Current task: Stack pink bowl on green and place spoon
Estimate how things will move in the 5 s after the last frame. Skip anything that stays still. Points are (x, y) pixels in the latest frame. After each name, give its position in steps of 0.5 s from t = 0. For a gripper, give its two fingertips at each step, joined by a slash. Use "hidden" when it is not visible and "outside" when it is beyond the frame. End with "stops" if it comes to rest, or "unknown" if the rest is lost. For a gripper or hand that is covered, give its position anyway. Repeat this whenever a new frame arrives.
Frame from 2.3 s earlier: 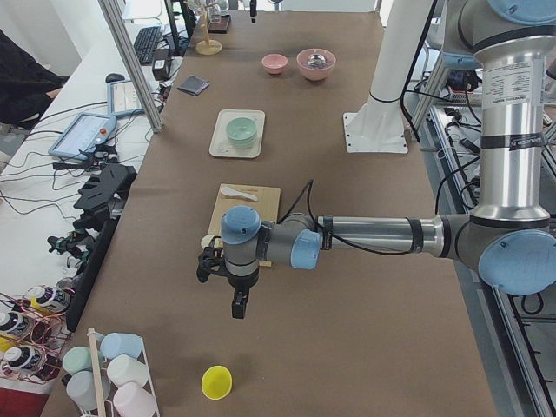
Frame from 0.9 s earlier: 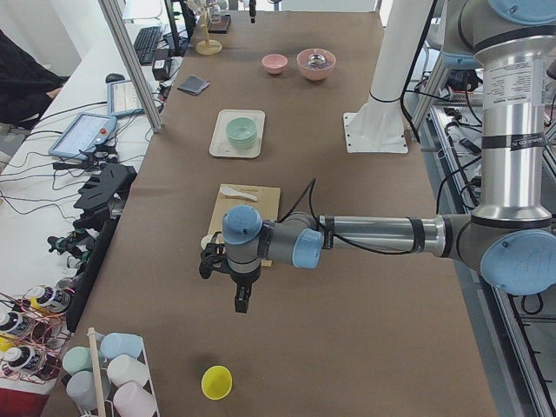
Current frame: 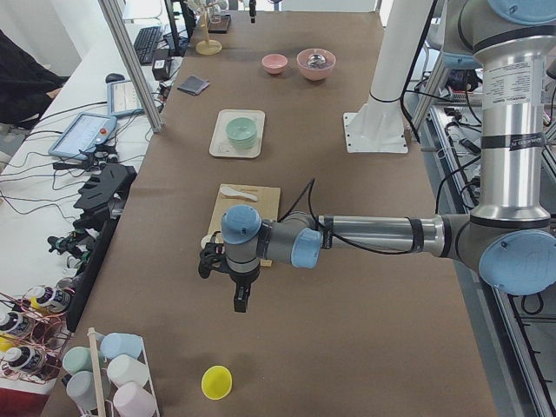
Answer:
robot's left gripper: (243, 307)/(249, 278) (243, 307)/(249, 278) (242, 307)/(248, 278) (242, 307)/(248, 277) (240, 304)/(247, 275) (229, 291)/(238, 263) (206, 277)/(218, 250) (203, 264)/(217, 238) (206, 255)/(220, 229) stops
robot's right gripper: (254, 21)/(255, 14) (254, 21)/(255, 14) (254, 21)/(255, 14) (254, 21)/(255, 14) (254, 22)/(256, 15) (253, 22)/(254, 15) (252, 26)/(251, 19) (255, 36)/(253, 31) (263, 51)/(261, 46) (271, 56)/(270, 52) (274, 57)/(273, 55)

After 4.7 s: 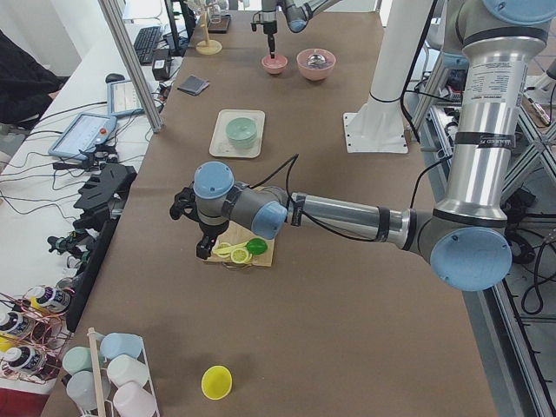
small pink bowl: (275, 63) (273, 60) (271, 56) (267, 52) (262, 51) (258, 50) (254, 49) (251, 49) (247, 47) (244, 48) (241, 64)
white spoon: hidden hidden hidden (236, 193) (236, 193) (236, 193) (236, 193) (235, 190) (233, 184) (230, 177) (222, 173)
robot's left gripper: (207, 254)/(221, 229) (208, 253)/(222, 228) (208, 230)/(219, 206) (213, 198)/(221, 176) (225, 194)/(233, 176) (235, 200)/(243, 184) (240, 202)/(247, 188) (243, 201)/(247, 193) (244, 197)/(246, 194) (238, 182)/(240, 179) (232, 179)/(233, 175)
robot's right gripper: (273, 57)/(272, 53) (274, 57)/(274, 56) (273, 53)/(273, 53) (268, 46)/(268, 46) (264, 45)/(264, 45) (259, 45)/(260, 45) (256, 45)/(256, 45) (256, 45)/(256, 45) (253, 44)/(253, 44) (248, 42)/(248, 42) (247, 60)/(247, 61)

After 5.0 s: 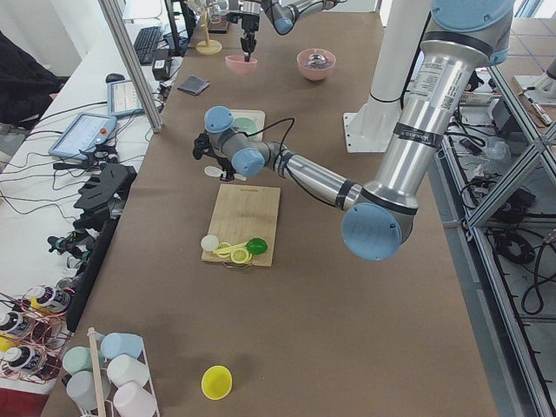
small pink bowl: (241, 64) (241, 81) (242, 98) (242, 113) (242, 118) (241, 123) stops
white spoon: (222, 173) (221, 173) (220, 173) (219, 172) (219, 167) (220, 161) (222, 152) (230, 134) (233, 121) (234, 113) (239, 122)
robot's left gripper: (232, 179)/(233, 175) (231, 182)/(232, 178) (230, 181)/(231, 177) (228, 177)/(230, 173) (229, 164)/(230, 160) (231, 162)/(232, 158) (231, 161)/(232, 157) (237, 141)/(238, 137) (247, 122)/(248, 119) (242, 116)/(243, 113) (241, 118)/(242, 115)
robot's right gripper: (247, 60)/(247, 61) (252, 88)/(253, 88) (251, 102)/(251, 102) (249, 109)/(250, 109) (248, 114)/(248, 114) (246, 116)/(246, 116) (244, 116)/(246, 116) (235, 107)/(244, 106) (228, 96)/(238, 96) (226, 90)/(235, 90) (224, 84)/(233, 83)

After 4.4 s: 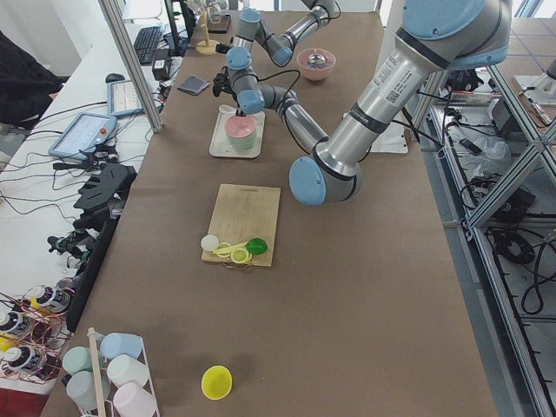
white spoon: (234, 111) (238, 120) (243, 129) hidden hidden hidden (244, 132) stops
robot's left gripper: (243, 116)/(244, 112) (241, 118)/(242, 115) (241, 119)/(243, 113) (240, 122)/(246, 105) (230, 134)/(236, 114) (187, 173)/(200, 155) (184, 228)/(198, 208) (187, 244)/(200, 222) (203, 269)/(211, 243) (220, 297)/(225, 268) (228, 305)/(230, 275)
robot's right gripper: (226, 91)/(235, 90) (224, 85)/(234, 84) (222, 80)/(232, 79) (219, 70)/(229, 70) (221, 46)/(229, 46) (233, 36)/(236, 32) (243, 30)/(243, 22) (248, 12)/(248, 3) (255, 9)/(256, 1) (260, 10)/(262, 3) (264, 10)/(266, 3)

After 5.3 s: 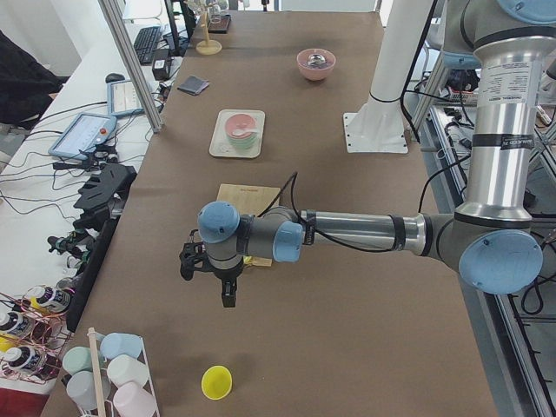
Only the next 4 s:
robot's left gripper: (232, 301)/(233, 270) (236, 290)/(238, 259) (238, 295)/(239, 264) stops

